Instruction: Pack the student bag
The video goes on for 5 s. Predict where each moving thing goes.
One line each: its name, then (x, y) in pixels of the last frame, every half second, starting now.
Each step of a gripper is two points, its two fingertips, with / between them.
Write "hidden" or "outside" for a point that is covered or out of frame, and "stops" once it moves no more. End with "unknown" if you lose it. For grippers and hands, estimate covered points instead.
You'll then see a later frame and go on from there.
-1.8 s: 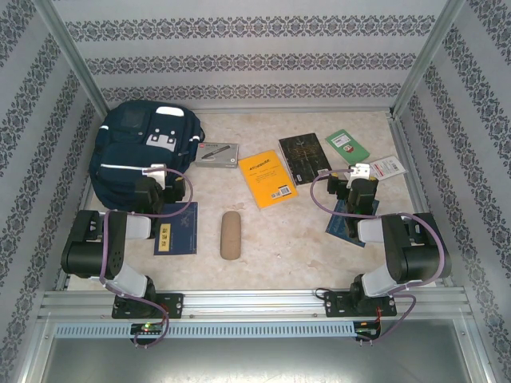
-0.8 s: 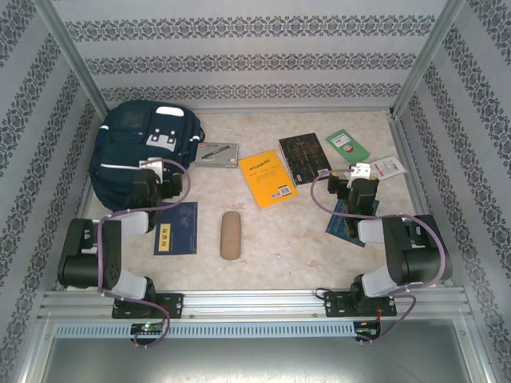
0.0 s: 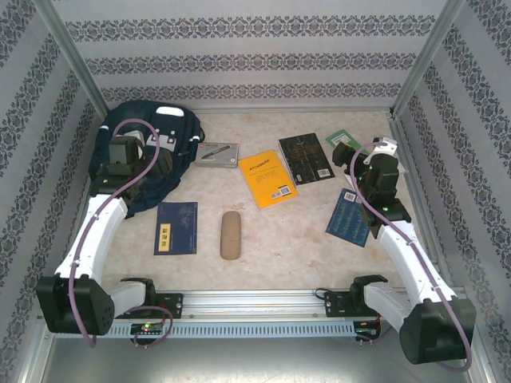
navy blue backpack: (145, 156) (145, 156) (145, 156) (150, 156) (162, 154) (176, 155) (191, 158) (200, 161) (199, 163) (198, 159) (202, 151)
yellow book: (267, 179) (267, 179) (267, 179) (272, 181) (283, 187) (288, 192) (292, 197) (294, 199) stops
black book: (306, 159) (306, 159) (306, 159) (307, 159) (311, 159) (314, 159) stops
gray pen box: (216, 155) (216, 155) (216, 155) (221, 157) (232, 162) (238, 166) (242, 171) (243, 173) (242, 172) (242, 171) (244, 168)
dark blue book with yellow label: (176, 228) (176, 228) (176, 228) (177, 230) (181, 234) (183, 238) (184, 242) (187, 248) (188, 254) stops
robot's left gripper: (136, 165)/(164, 158) (170, 155)/(185, 152) (192, 138)/(204, 137) (196, 140)/(198, 140) (212, 144)/(212, 144) (231, 141)/(231, 142) (234, 138)/(234, 138) (242, 162)/(252, 164) (209, 185)/(221, 185) (201, 213)/(209, 211) (198, 200)/(205, 199)
robot's right gripper: (343, 144)/(370, 155) (310, 163)/(337, 169) (297, 173)/(324, 176) (297, 174)/(324, 176) (292, 177)/(319, 179) (286, 180)/(313, 181) (278, 180)/(305, 181) (267, 183)/(286, 183) (251, 174)/(264, 178) (243, 169)/(252, 173) (250, 169)/(250, 169)

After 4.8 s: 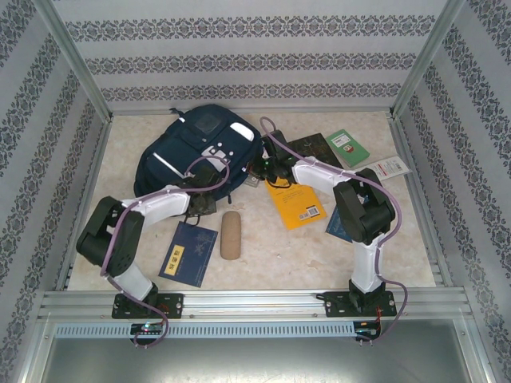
navy blue backpack: (198, 155) (208, 144) (205, 146) (205, 146) (205, 146) (208, 144) (220, 144) (227, 146) (233, 147) (236, 148) (239, 148)
robot's left gripper: (199, 208)/(206, 207) (199, 190)/(207, 189) (216, 201)/(226, 201) (220, 190)/(229, 190) (224, 186)/(224, 186) (204, 183)/(205, 183) (185, 189)/(186, 189) (205, 192)/(206, 192) (215, 194)/(216, 194) (214, 196)/(214, 196) (198, 183)/(199, 183)
robot's right gripper: (249, 171)/(249, 171) (251, 167)/(251, 167) (249, 165)/(249, 165) (248, 166)/(248, 166) (249, 166)/(249, 166) (256, 160)/(256, 160) (274, 144)/(274, 144) (275, 138)/(286, 146) (238, 178)/(249, 186) (239, 181)/(239, 181) (255, 162)/(255, 162)

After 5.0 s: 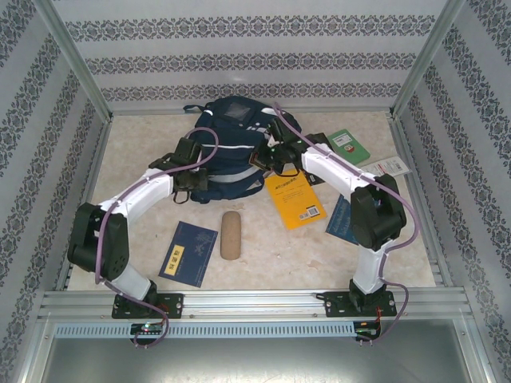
navy blue backpack: (239, 148) (238, 148) (220, 148) (222, 150) (225, 151) (230, 149) (237, 152) (238, 152) stops
robot's left gripper: (198, 182)/(199, 182) (206, 176)/(207, 176) (182, 180)/(183, 180) (206, 189)/(207, 190) (183, 188)/(184, 188) (193, 184)/(194, 184) (228, 197)/(229, 197) (231, 203)/(232, 203) (232, 203)/(233, 203) (202, 187)/(203, 188) (194, 175)/(195, 175)
robot's right gripper: (255, 162)/(255, 162) (264, 158)/(264, 158) (240, 147)/(240, 147) (254, 152)/(254, 152) (264, 155)/(264, 155) (271, 143)/(271, 143) (290, 134)/(304, 140) (259, 185)/(271, 192) (252, 193)/(252, 193) (258, 186)/(258, 186) (258, 184)/(258, 184)

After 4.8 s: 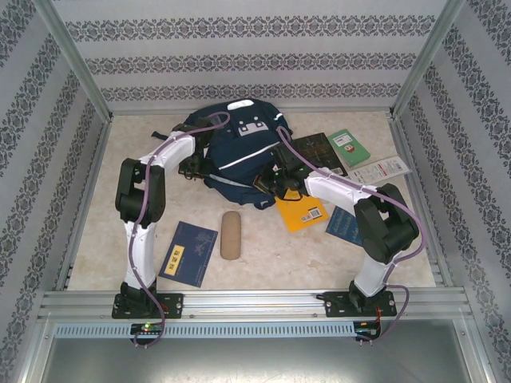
navy blue backpack: (240, 150) (241, 150) (242, 150) (234, 151) (205, 159) (180, 165) (172, 169) stops
yellow book: (296, 200) (296, 200) (296, 200) (296, 200) (296, 200) (296, 200) (296, 200) (294, 201) (285, 202) (279, 203) (278, 203)
robot's left gripper: (195, 177)/(195, 177) (184, 174)/(198, 175) (222, 165)/(236, 170) (238, 168)/(248, 177) (227, 166)/(228, 166) (198, 171)/(199, 171) (201, 167)/(217, 173) (237, 196)/(253, 193) (253, 212)/(267, 208) (255, 210)/(266, 208) (258, 209)/(264, 208)
robot's right gripper: (258, 185)/(258, 185) (253, 180)/(261, 186) (269, 176)/(280, 182) (271, 182)/(282, 189) (261, 182)/(261, 182) (243, 170)/(245, 171) (278, 168)/(290, 174) (312, 185)/(328, 192) (299, 202)/(312, 207) (292, 203)/(307, 208) (294, 202)/(308, 207)

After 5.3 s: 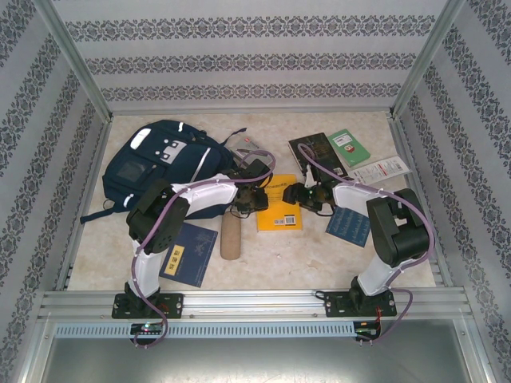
navy blue backpack: (170, 169) (170, 169) (170, 169) (170, 169) (171, 169) (172, 169) (172, 169) (181, 168) (190, 168) stops
yellow book: (278, 203) (280, 200) (281, 197) (283, 189) (284, 178) (285, 174) (283, 179) (264, 168) (244, 157) (206, 154) hidden
gray pen box: (250, 154) (250, 154) (250, 154) (250, 154) (250, 154) (250, 154) (250, 154) hidden hidden (259, 152) (260, 152)
robot's left gripper: (257, 209)/(262, 208) (256, 208)/(261, 207) (260, 212)/(266, 211) (254, 198)/(265, 198) (211, 170)/(224, 172) (205, 175)/(218, 180) (200, 176)/(213, 180) (203, 179)/(203, 179) (199, 142)/(200, 142) stops
robot's right gripper: (283, 199)/(296, 204) (277, 186)/(287, 191) (274, 201)/(285, 205) (286, 198)/(289, 199) (285, 184)/(288, 185) (284, 184)/(286, 185) (284, 188)/(286, 189) (277, 187)/(279, 188) (247, 166)/(249, 168) (203, 156)/(205, 158) (179, 156)/(185, 164)

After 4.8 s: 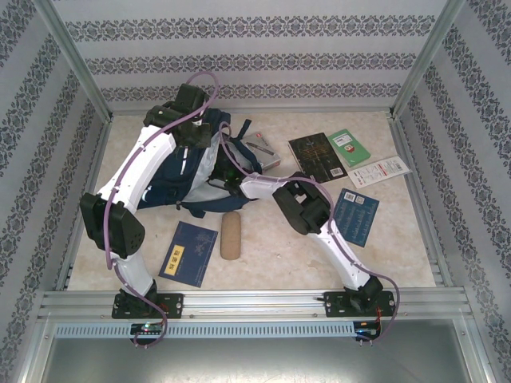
navy blue backpack: (192, 167) (189, 167) (184, 168) (174, 168) stops
black book: (317, 160) (317, 160) (317, 160) (317, 160) (317, 160) (304, 180) (293, 196) stops
robot's left gripper: (199, 140)/(200, 140) (195, 139)/(196, 139) (190, 148)/(191, 148) (194, 162)/(200, 162) (188, 164)/(208, 161) (186, 172)/(208, 167) (207, 179)/(228, 175) (247, 189)/(265, 187) (267, 199)/(277, 197) (271, 198)/(277, 198) (269, 196)/(272, 195)
robot's right gripper: (185, 157)/(187, 160) (180, 154)/(195, 168) (206, 156)/(225, 168) (276, 148)/(301, 154) (298, 158)/(321, 166) (286, 172)/(308, 182) (265, 198)/(288, 209) (296, 183)/(320, 196) (302, 198)/(318, 206) (304, 201)/(316, 207) (300, 198)/(309, 204)

